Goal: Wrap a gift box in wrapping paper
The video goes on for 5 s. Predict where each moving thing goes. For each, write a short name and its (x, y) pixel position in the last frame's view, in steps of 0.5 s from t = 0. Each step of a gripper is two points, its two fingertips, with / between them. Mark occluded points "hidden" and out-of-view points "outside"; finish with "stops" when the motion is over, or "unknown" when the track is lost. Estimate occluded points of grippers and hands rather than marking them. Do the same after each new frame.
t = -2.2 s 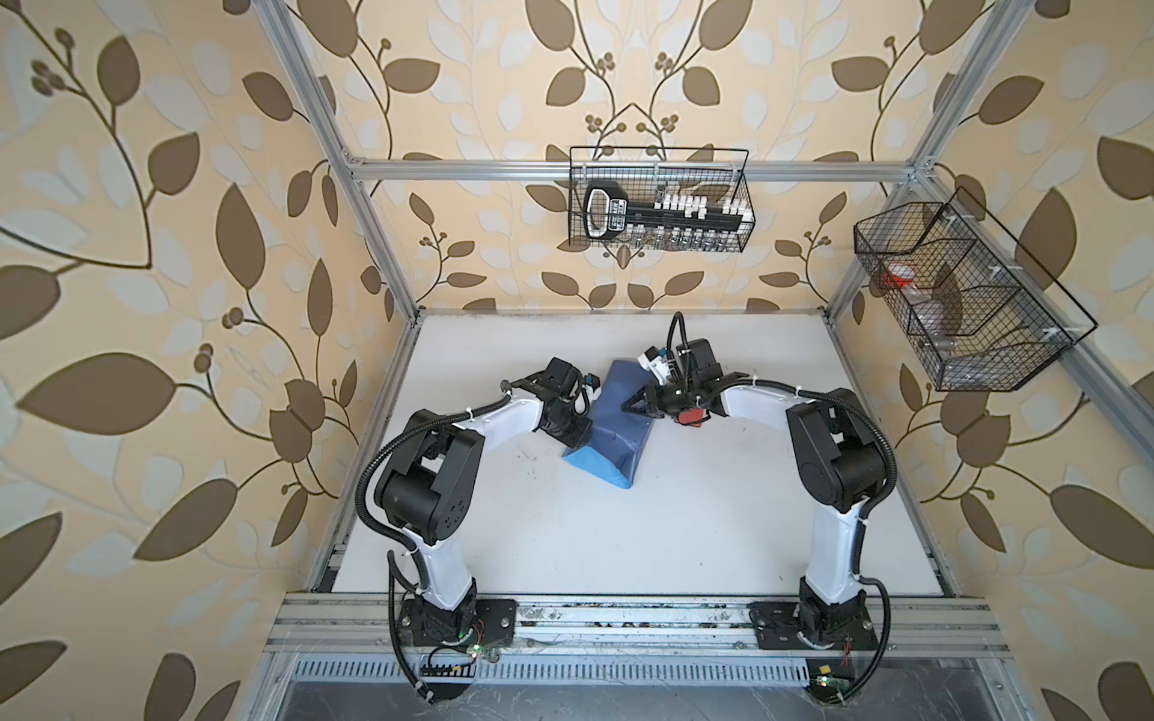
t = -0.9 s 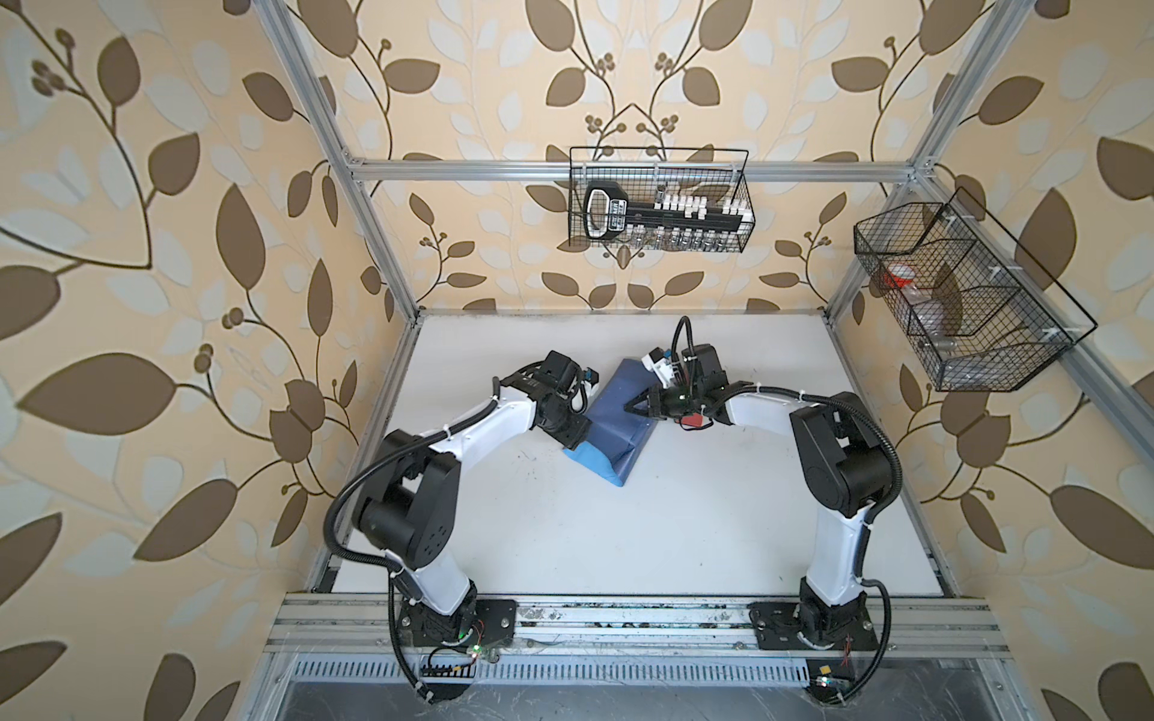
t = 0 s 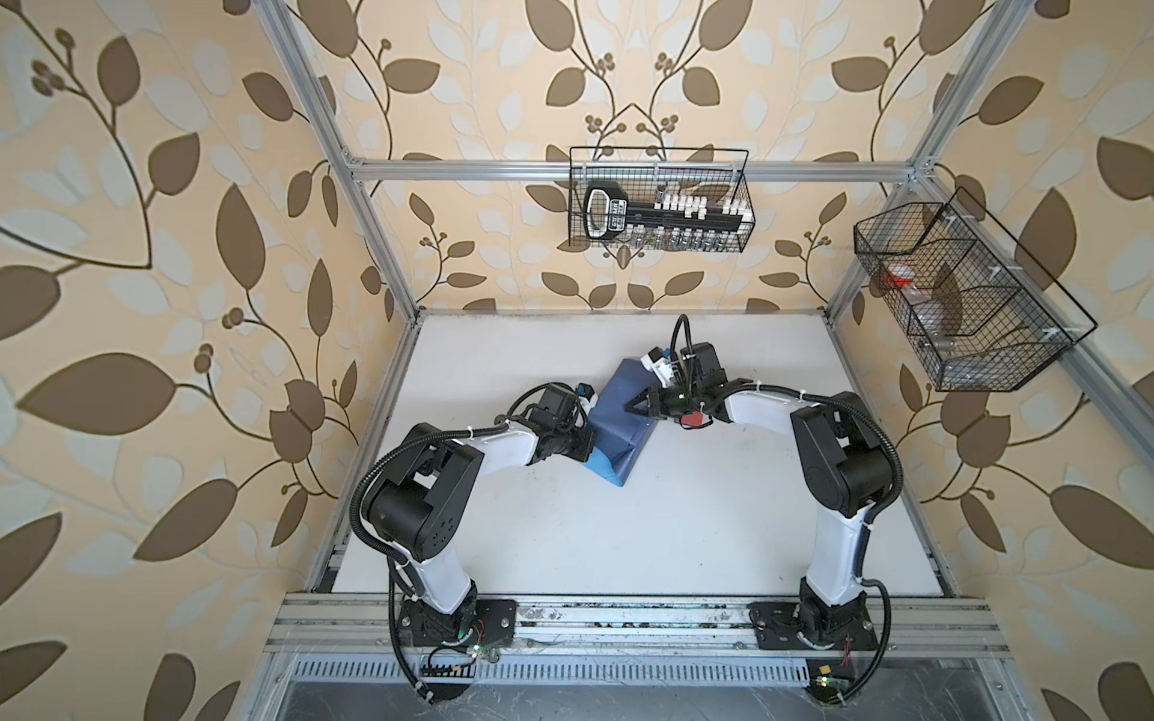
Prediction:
robot's left gripper: (590, 440)/(591, 440) (594, 437)/(595, 437) (584, 428)/(589, 429) (563, 417)/(564, 417) (576, 429)/(577, 429) (584, 429)/(584, 429) (591, 434)/(592, 434) (596, 438)/(596, 438) (598, 440)/(598, 439) (589, 454)/(592, 453) (583, 467)/(587, 465)

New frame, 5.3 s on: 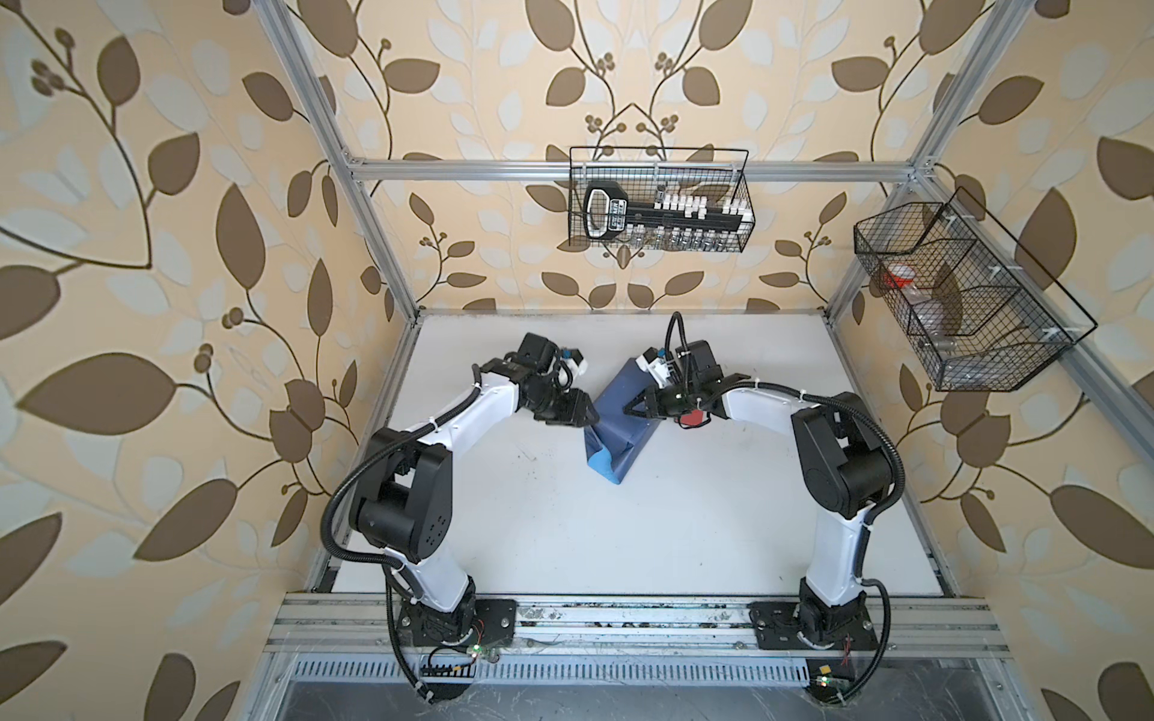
gift box in blue wrapping paper: (624, 416) (626, 415) (623, 412) (614, 405) (614, 402) stops
robot's left gripper: (579, 419)/(596, 419) (575, 393)/(574, 434) (581, 392)/(566, 433) (590, 392)/(576, 432) (596, 391)/(590, 425) (599, 391)/(596, 421) (604, 390)/(602, 424) (604, 389)/(603, 424) (604, 388)/(603, 424) (605, 388)/(605, 424) (610, 395)/(612, 434)
robot's right gripper: (625, 411)/(626, 411) (633, 403)/(644, 405) (641, 412)/(658, 420) (623, 378)/(638, 383) (647, 426)/(659, 428) (647, 449)/(650, 450) (640, 442)/(642, 443) (625, 431)/(627, 432) stops

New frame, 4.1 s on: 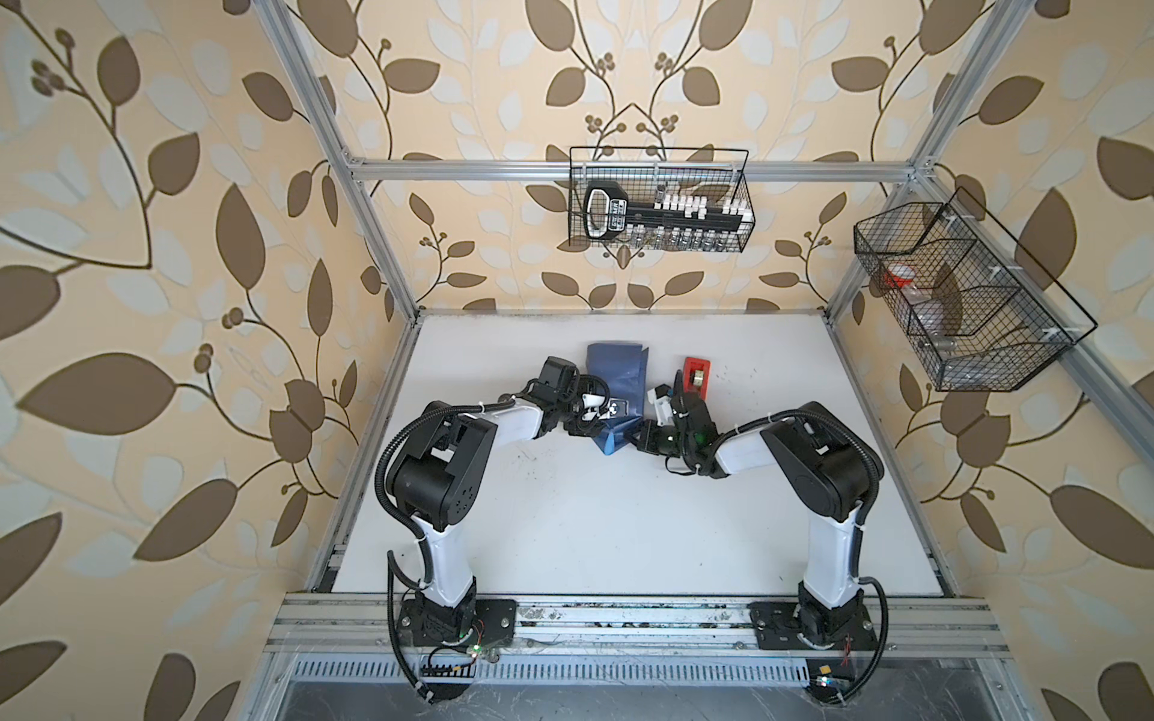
robot's left gripper: (604, 388)/(603, 424) (605, 388)/(606, 424) (614, 396)/(617, 436) (616, 395)/(621, 424) (616, 398)/(619, 417) (616, 398)/(618, 416) (616, 397)/(618, 417) (618, 386)/(621, 417) (574, 367)/(577, 404) (574, 354)/(589, 389) (581, 351)/(594, 382)
robot's right gripper: (626, 434)/(628, 435) (623, 433)/(625, 434) (622, 434)/(624, 434) (622, 434)/(623, 434) (617, 435)/(619, 436) (614, 438)/(614, 438) (615, 450)/(615, 450) (646, 417)/(657, 412) (637, 468)/(644, 443) (635, 467)/(635, 447) (625, 452)/(625, 436)

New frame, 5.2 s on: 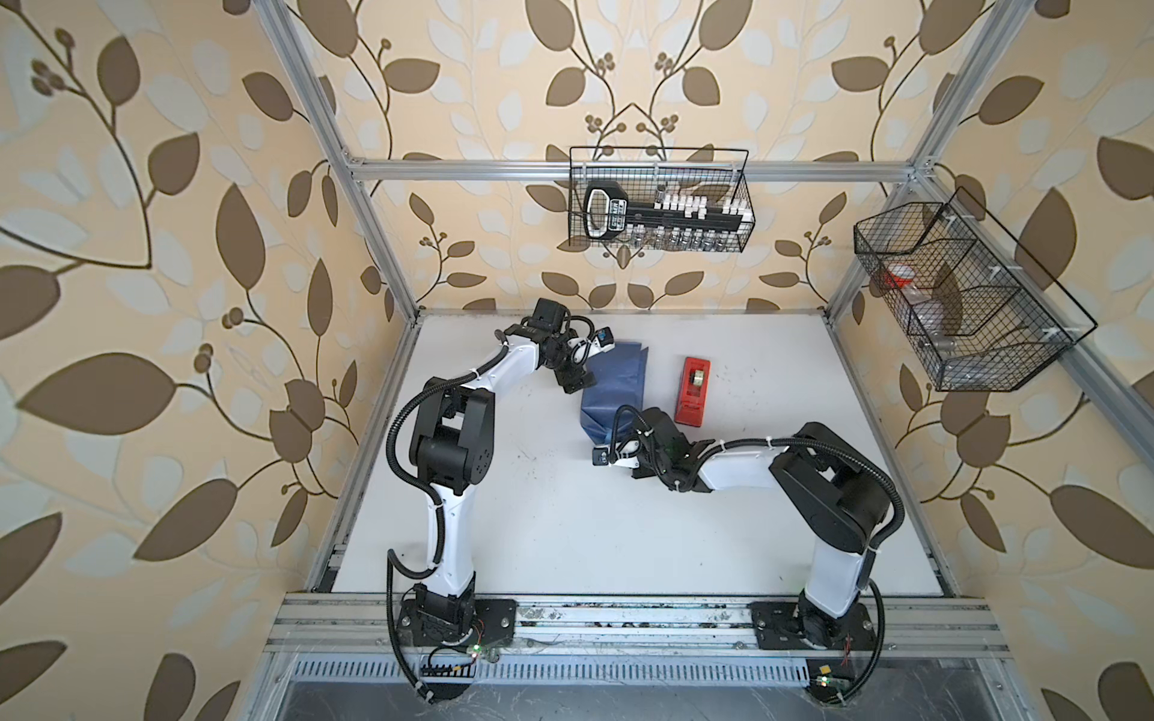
robot's left gripper: (581, 352)/(593, 383) (582, 366)/(591, 399) (582, 380)/(587, 422) (585, 398)/(579, 443) (595, 414)/(580, 458) (603, 419)/(589, 461) (607, 417)/(597, 457) (606, 417)/(601, 450) stops
robot's right gripper: (624, 449)/(624, 439) (629, 447)/(629, 446) (633, 454)/(633, 454) (631, 455)/(631, 454) (628, 465)/(628, 465) (627, 462)/(627, 462) (626, 462)/(626, 462) (625, 462)/(626, 461) (639, 468)/(655, 454) (719, 387)/(737, 391) (704, 382)/(712, 389)

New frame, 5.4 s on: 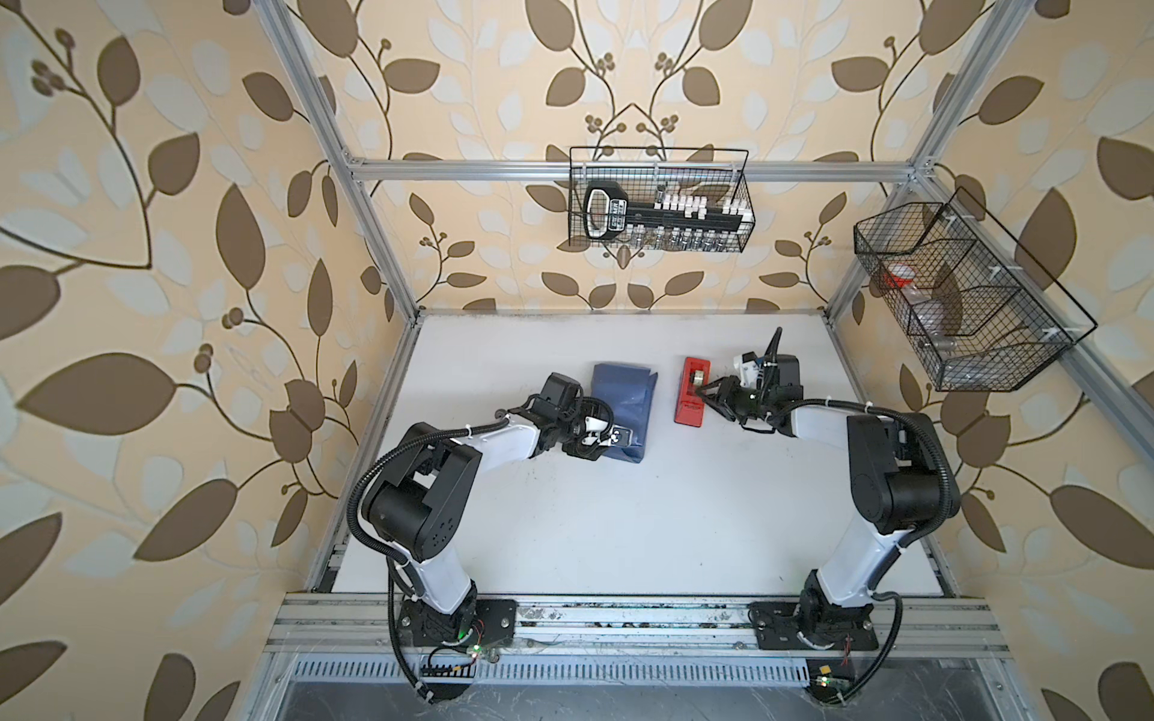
robot's right gripper: (697, 391)/(704, 398) (692, 394)/(697, 400) (692, 393)/(692, 393) (694, 383)/(694, 383) (697, 358)/(697, 358) (696, 358)/(696, 358) (695, 368)/(695, 368) (689, 396)/(689, 396) (686, 425)/(686, 426) (684, 429)/(684, 430) (684, 438)/(684, 439)

